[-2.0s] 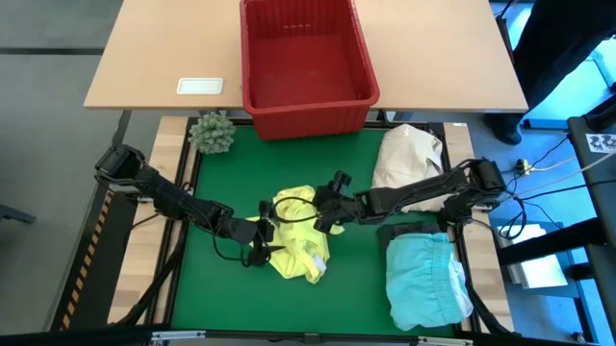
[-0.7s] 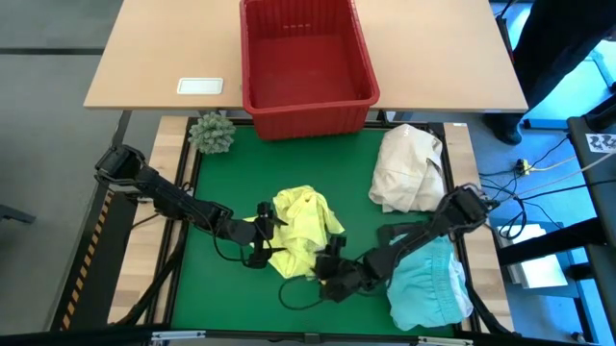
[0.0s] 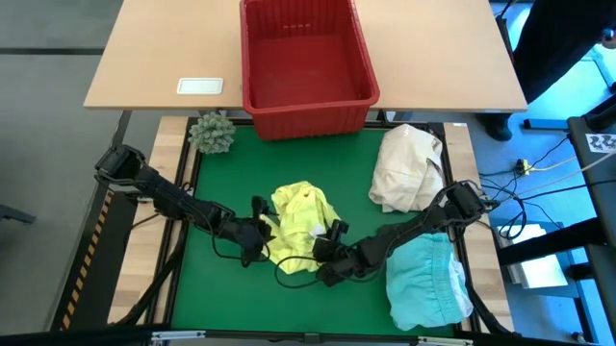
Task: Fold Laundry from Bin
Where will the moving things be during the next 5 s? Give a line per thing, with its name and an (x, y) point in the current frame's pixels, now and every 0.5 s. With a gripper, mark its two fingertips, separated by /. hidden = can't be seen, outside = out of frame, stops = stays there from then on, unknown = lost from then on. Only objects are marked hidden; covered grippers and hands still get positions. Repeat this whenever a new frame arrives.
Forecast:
yellow t-shirt: (299, 228) (299, 226) (299, 225) (299, 224) (299, 224) (299, 224) (299, 224) (298, 224) (298, 224) (295, 221) (291, 218)
robot's left gripper: (280, 217)/(276, 238) (287, 218)/(281, 235) (293, 212)/(289, 228) (295, 214)/(292, 231) (297, 210)/(293, 227) (297, 214)/(293, 223) (299, 221)/(299, 222) (303, 216)/(303, 216) (308, 201)/(308, 201) (312, 185)/(312, 185) (314, 184)/(314, 184)
robot's right gripper: (313, 249)/(318, 235) (318, 245)/(323, 232) (319, 244)/(324, 230) (320, 243)/(325, 230) (320, 243)/(325, 230) (320, 243)/(325, 230) (320, 236)/(325, 224) (327, 230)/(335, 218) (342, 249)/(351, 234) (322, 258)/(330, 244) (306, 245)/(312, 231)

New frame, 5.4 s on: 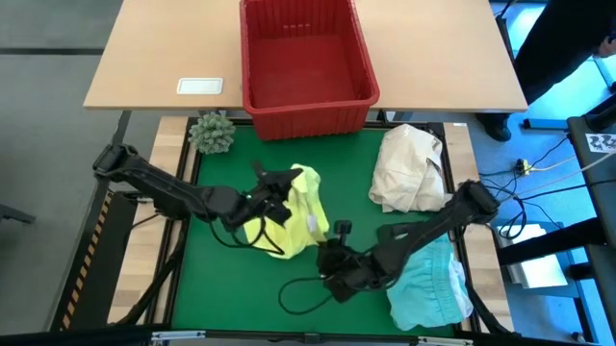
yellow t-shirt: (289, 215) (298, 197) (306, 179) (307, 166) (305, 198) (303, 227) (302, 240) (301, 244) (298, 253) (289, 275) (286, 265)
robot's left gripper: (304, 172)/(304, 172) (280, 158)/(280, 158) (268, 137)/(268, 137) (260, 122)/(260, 122) (257, 175)/(257, 175) (257, 257)/(257, 257) (261, 285)/(261, 285) (264, 285)/(263, 286) (255, 307)/(255, 307) (228, 303)/(228, 303) (215, 243)/(215, 243)
robot's right gripper: (316, 243)/(316, 242) (338, 199)/(339, 199) (356, 149)/(356, 149) (364, 124)/(364, 124) (357, 184)/(357, 184) (330, 266)/(330, 266) (328, 273)/(328, 273) (325, 281)/(325, 281) (329, 298)/(329, 298) (344, 294)/(344, 294) (357, 263)/(357, 263)

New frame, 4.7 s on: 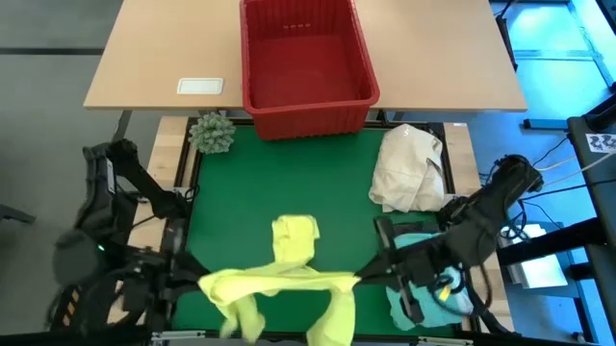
yellow t-shirt: (286, 284) (287, 252) (289, 260) (292, 234) (288, 179) (283, 142) (274, 135) (281, 136) (288, 174) (293, 247) (293, 294)
robot's left gripper: (220, 286)/(220, 286) (211, 216)/(211, 216) (205, 236)/(205, 237) (199, 197)/(199, 198) (199, 118)/(199, 118) (170, 55)/(170, 55) (170, 62)/(170, 62) (189, 87)/(190, 87) (228, 174)/(228, 174) (229, 296)/(228, 296) outside
robot's right gripper: (351, 285)/(351, 284) (360, 242)/(360, 242) (369, 260)/(369, 260) (383, 195)/(383, 195) (389, 134)/(389, 134) (394, 84)/(394, 84) (368, 70)/(368, 70) (369, 48)/(369, 48) (371, 119)/(371, 119) (364, 265)/(364, 265) (370, 338)/(370, 338)

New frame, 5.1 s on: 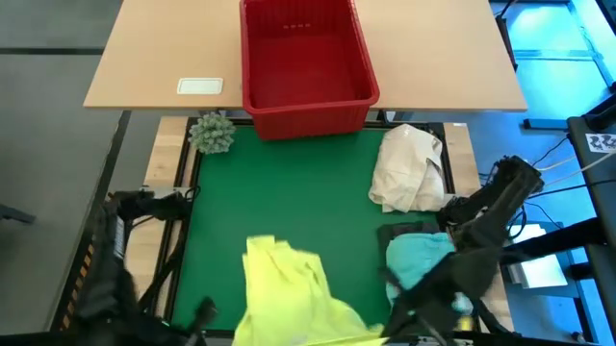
yellow t-shirt: (294, 304) (287, 260) (271, 222) (276, 225) (278, 219) (278, 217) (278, 217) (278, 217) (278, 217) (278, 219) (280, 229)
robot's left gripper: outside (185, 190)/(185, 190) (223, 161)/(223, 161) (236, 178)/(237, 179) (232, 155)/(235, 161) (259, 235)/(256, 245) (262, 289)/(258, 296) (262, 287)/(258, 293) (266, 279)/(263, 286) (261, 286)/(260, 286) (229, 299)/(229, 299)
robot's right gripper: (383, 344)/(383, 344) (384, 188)/(384, 188) (345, 164)/(345, 164) (347, 157)/(347, 157) (347, 139)/(350, 134) (326, 210)/(326, 200) (314, 283)/(311, 273) (299, 297)/(292, 283) (300, 289)/(295, 279) (307, 273)/(307, 272) (338, 263)/(338, 263)

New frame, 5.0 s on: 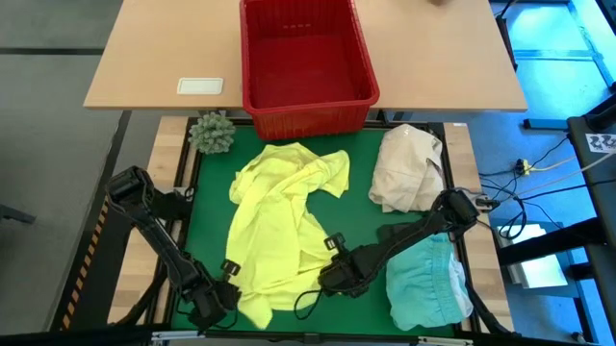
robot's left gripper: (229, 299)/(229, 299) (201, 288)/(201, 288) (197, 280)/(197, 280) (195, 272)/(195, 272) (205, 262)/(205, 262) (210, 244)/(209, 248) (216, 245)/(213, 253) (232, 282)/(228, 290) stops
robot's right gripper: (338, 263)/(338, 263) (356, 268)/(356, 267) (365, 278)/(365, 278) (364, 277)/(364, 277) (355, 253)/(355, 252) (356, 234)/(353, 227) (359, 249)/(353, 238) (346, 275)/(340, 263) (342, 275)/(336, 264) (340, 268)/(335, 257) (335, 264)/(335, 263)

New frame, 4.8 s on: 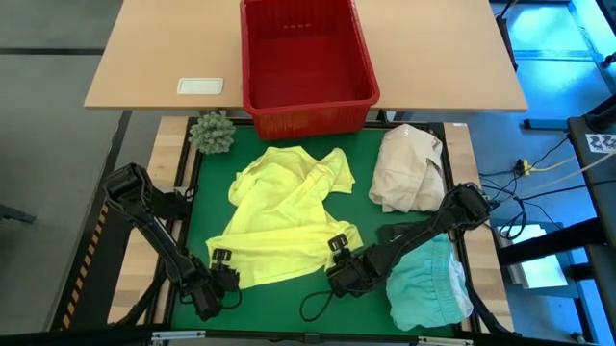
yellow t-shirt: (284, 223) (282, 229) (280, 246) (282, 255) (284, 257) (284, 258) (284, 258) (286, 257) stops
robot's left gripper: (230, 281)/(228, 289) (221, 295)/(221, 296) (211, 317)/(211, 317) (211, 322)/(210, 324) (223, 309)/(221, 314) (253, 241)/(253, 245) (266, 208)/(266, 212) (249, 198)/(249, 202) (238, 206)/(239, 210) (244, 193)/(245, 197) (238, 185)/(239, 189)
robot's right gripper: (337, 265)/(335, 261) (331, 268)/(331, 268) (347, 293)/(347, 293) (366, 333)/(365, 331) (355, 307)/(351, 295) (332, 242)/(331, 239) (326, 225)/(326, 225) (343, 224)/(343, 224) (373, 235)/(373, 235) (366, 231)/(366, 231) (348, 197)/(348, 197)

